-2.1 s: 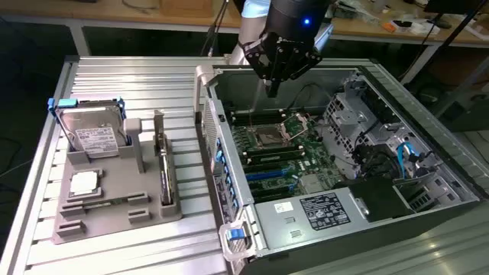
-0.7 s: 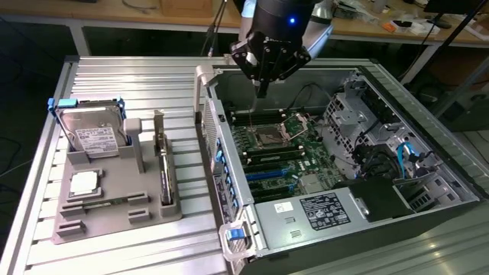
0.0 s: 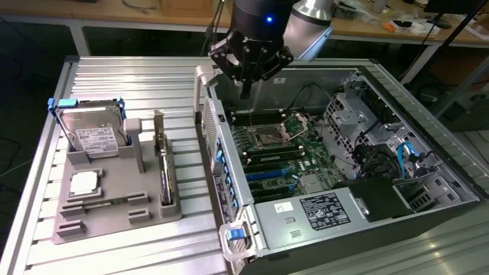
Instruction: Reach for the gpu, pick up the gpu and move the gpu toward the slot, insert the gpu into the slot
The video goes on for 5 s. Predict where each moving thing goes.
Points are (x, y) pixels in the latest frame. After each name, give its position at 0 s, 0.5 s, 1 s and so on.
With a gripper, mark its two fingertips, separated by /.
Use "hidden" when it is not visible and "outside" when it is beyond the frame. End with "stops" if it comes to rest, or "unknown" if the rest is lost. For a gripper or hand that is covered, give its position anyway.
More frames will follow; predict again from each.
gripper: (242, 93)/(242, 93) (227, 95)/(226, 95) (214, 96)/(214, 96) (201, 97)/(201, 97) (188, 98)/(188, 98) (175, 99)/(175, 99) (159, 100)/(159, 100) (146, 102)/(146, 102) (145, 102)/(145, 102) (145, 102)/(145, 102) (152, 103)/(138, 104)

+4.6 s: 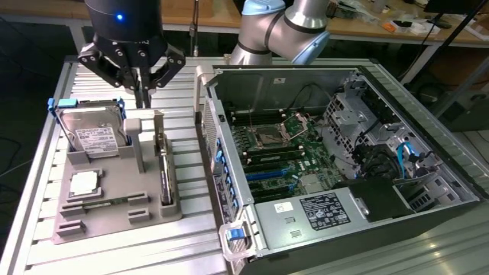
gripper: (146, 103)/(144, 103) (154, 104)/(136, 104) (161, 105)/(127, 106) (163, 105)/(124, 106) (162, 106)/(123, 107) (163, 106)/(123, 109) (164, 107)/(126, 111) (166, 113)/(127, 117) (166, 117)/(128, 121) (166, 121)/(129, 125) (167, 126)/(131, 131)

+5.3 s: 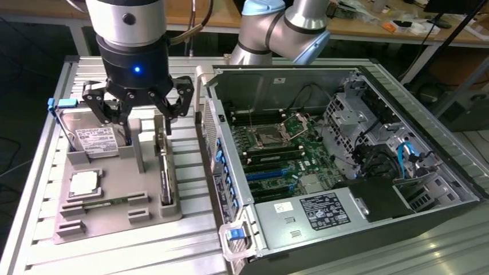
gripper: (167, 130)/(132, 135) (168, 135)/(133, 140) (168, 139)/(134, 144) (170, 142)/(136, 147) (173, 145)/(140, 150) (175, 148)/(142, 153) (176, 152)/(144, 157) (180, 156)/(149, 161) (180, 159)/(149, 164) (181, 162)/(150, 167) (181, 163)/(151, 169)

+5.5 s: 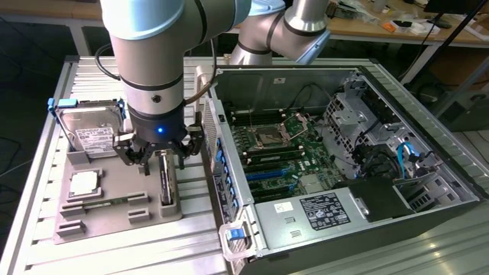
graphics card: (164, 168) (164, 168) (164, 168) (164, 168) (165, 168) (165, 168) (165, 168) (165, 166) (165, 164) (164, 161) (164, 158)
gripper: (181, 163)/(151, 169) (181, 163)/(151, 169) (178, 164)/(154, 169) (171, 166)/(161, 168) (171, 166)/(162, 168) (171, 166)/(162, 168) (171, 166)/(162, 168) (171, 164)/(161, 165) (171, 161)/(161, 163) (170, 158)/(160, 160) (170, 155)/(160, 156)

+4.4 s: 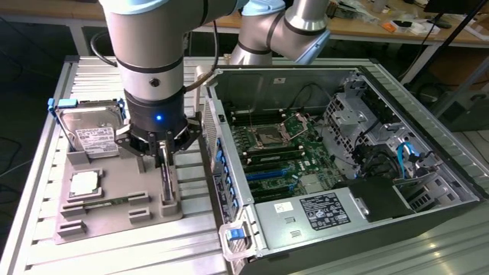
graphics card: (164, 162) (164, 159) (164, 155) (163, 152) (163, 149) (162, 146) (162, 141) (161, 132) (160, 123) (159, 113) (158, 104)
gripper: (170, 159)/(160, 160) (170, 155)/(160, 157) (170, 151)/(159, 153) (169, 148)/(159, 149) (169, 144)/(158, 146) (169, 141)/(158, 143) (168, 137)/(157, 138) (167, 126)/(156, 128) (166, 114)/(154, 115) (165, 103)/(152, 105) (164, 95)/(151, 96)

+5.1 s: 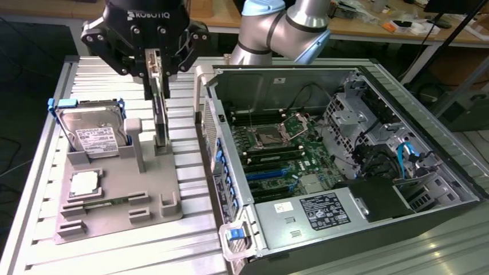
graphics card: (158, 102) (158, 94) (157, 85) (157, 76) (156, 72) (162, 71) (173, 71) (188, 72) (205, 72) (220, 73) (233, 74)
gripper: (164, 93)/(151, 94) (163, 83)/(149, 84) (162, 73)/(148, 74) (161, 63)/(146, 64) (161, 62)/(146, 62) (168, 62)/(154, 63) (179, 62)/(165, 63) (195, 62)/(181, 63) (212, 63)/(199, 63) (228, 63)/(216, 64) (243, 64)/(230, 64)

